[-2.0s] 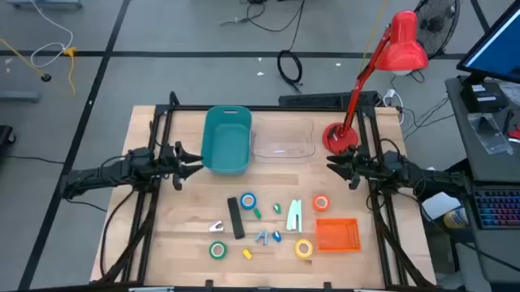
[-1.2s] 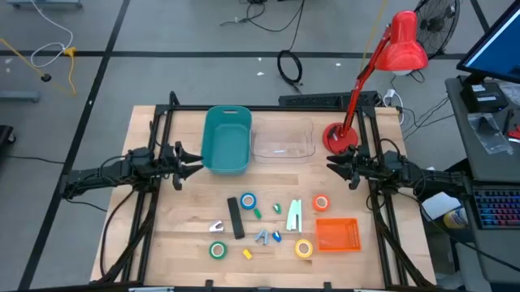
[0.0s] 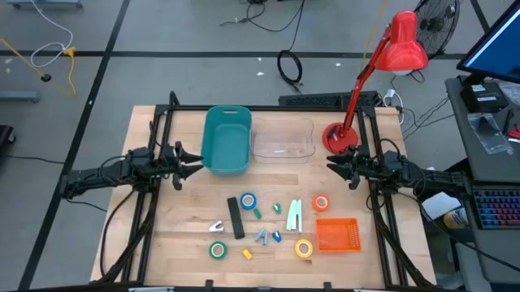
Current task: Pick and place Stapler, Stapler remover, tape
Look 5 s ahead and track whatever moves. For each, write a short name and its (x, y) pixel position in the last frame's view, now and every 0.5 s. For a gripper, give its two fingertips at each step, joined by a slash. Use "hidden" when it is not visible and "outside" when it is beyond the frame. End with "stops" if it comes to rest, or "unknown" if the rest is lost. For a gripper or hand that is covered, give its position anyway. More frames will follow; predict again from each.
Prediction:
robot's left gripper: (204, 159)/(204, 167) (204, 159)/(204, 167) (204, 159)/(204, 166) (200, 157)/(197, 164) (223, 173)/(221, 180) (236, 183)/(236, 186) (242, 193)/(248, 194) (234, 211)/(243, 210) (229, 215)/(239, 214) (227, 215)/(238, 214) (223, 211)/(243, 209)

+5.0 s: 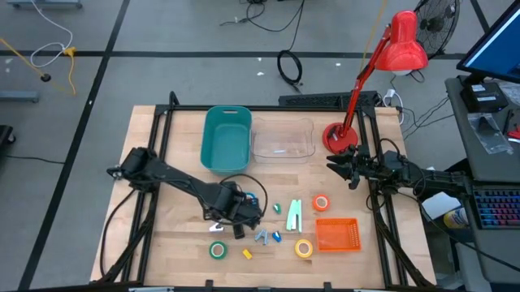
black stapler: (236, 218) (236, 218) (236, 218) (236, 218) (235, 218) (232, 218) (229, 214) (235, 200) (239, 154) (223, 124) (221, 125)
robot's left gripper: (223, 211)/(243, 209) (229, 213)/(249, 210) (224, 212)/(244, 209) (227, 215)/(243, 213) (229, 215)/(239, 213) (229, 213)/(237, 212) (226, 207)/(235, 206) (232, 196)/(239, 193) (238, 143)/(245, 141) (219, 115)/(227, 113) (220, 124)/(228, 124)

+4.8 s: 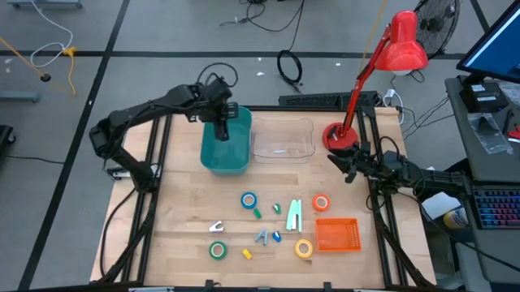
black stapler: (220, 121) (221, 131) (222, 137) (222, 139) stops
robot's left gripper: (218, 117)/(226, 116) (218, 131)/(226, 131) (218, 134)/(225, 136) (217, 134)/(225, 135) (216, 134)/(226, 135) (217, 129)/(230, 131) (226, 131)/(239, 135) (235, 154)/(247, 162) (234, 160)/(246, 169) (227, 160)/(239, 171) (211, 163)/(216, 175)
robot's right gripper: (328, 156)/(329, 150) (328, 156)/(329, 150) (328, 156)/(329, 150) (328, 156)/(329, 150) (328, 156)/(329, 150) (328, 156)/(329, 150) (328, 156)/(329, 150) (328, 156)/(329, 151) (328, 174)/(325, 167) (320, 181)/(317, 173) (302, 185)/(302, 177)

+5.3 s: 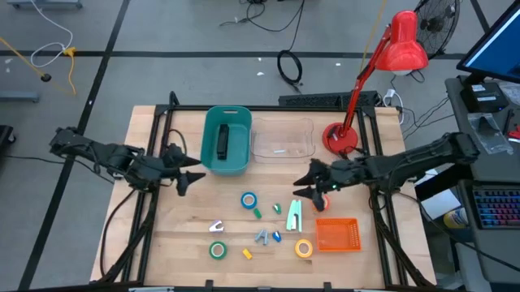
mint green stapler: (294, 216) (294, 216) (294, 216) (294, 216) (294, 216) (294, 216) (293, 216) (292, 217) (291, 217) (272, 196) (253, 174)
robot's left gripper: (201, 162)/(205, 174) (194, 166)/(195, 178) (188, 164)/(188, 176) (188, 165)/(188, 177) (188, 164)/(188, 176) (188, 164)/(188, 177) (188, 164)/(188, 177) (188, 164)/(188, 177) (188, 164)/(188, 177) (188, 164)/(188, 177) (192, 155)/(193, 167)
robot's right gripper: (292, 193)/(292, 186) (291, 209)/(295, 203) (295, 225)/(301, 220) (299, 219)/(306, 215) (296, 224)/(303, 220) (297, 222)/(303, 219) (295, 223)/(299, 221) (296, 222)/(299, 221) (296, 219)/(297, 219) (281, 214)/(282, 213) (255, 175)/(255, 175)

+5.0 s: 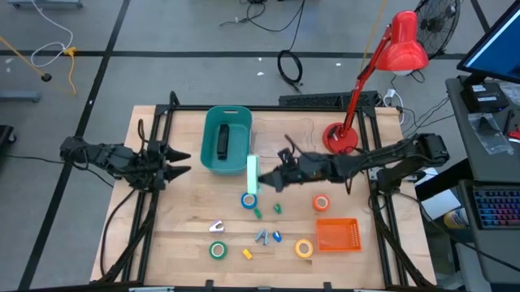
mint green stapler: (253, 174) (252, 146) (254, 131) (255, 127) (255, 127) (255, 128) (255, 128) (251, 128) (241, 129) (232, 130) (234, 134)
robot's left gripper: (192, 155)/(193, 167) (214, 149)/(218, 161) (232, 131)/(241, 143) (245, 121)/(257, 132) (251, 117)/(263, 128) (255, 121)/(261, 126) (257, 123)/(262, 128) (245, 116)/(251, 120) (236, 116)/(242, 119) (230, 126)/(236, 126) (232, 130)/(238, 131)
robot's right gripper: (255, 175)/(255, 175) (253, 148)/(254, 147) (257, 130)/(258, 129) (259, 124)/(260, 123) (259, 125)/(260, 124) (259, 126)/(260, 125) (257, 129)/(260, 124) (257, 130)/(263, 122) (267, 137)/(272, 128) (286, 143)/(289, 132) (296, 154)/(296, 143)

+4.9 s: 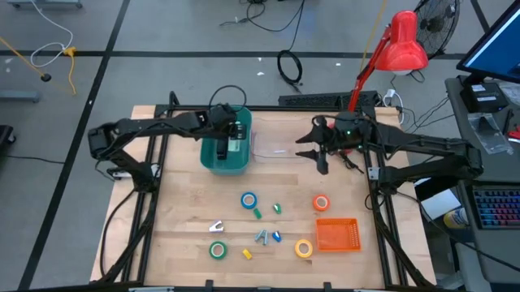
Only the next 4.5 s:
robot's left gripper: (233, 132)/(238, 132) (235, 131)/(241, 132) (230, 132)/(236, 132) (231, 135)/(237, 135) (231, 133)/(238, 133) (228, 135)/(244, 135) (228, 123)/(245, 122) (232, 161)/(244, 175) (231, 187)/(241, 206) (228, 184)/(237, 199)
robot's right gripper: (296, 153)/(296, 143) (297, 155)/(297, 145) (298, 156)/(298, 146) (298, 156)/(298, 146) (298, 156)/(298, 146) (298, 156)/(298, 146) (298, 156)/(298, 147) (298, 156)/(298, 146) (297, 165)/(297, 156) (288, 206)/(286, 197)

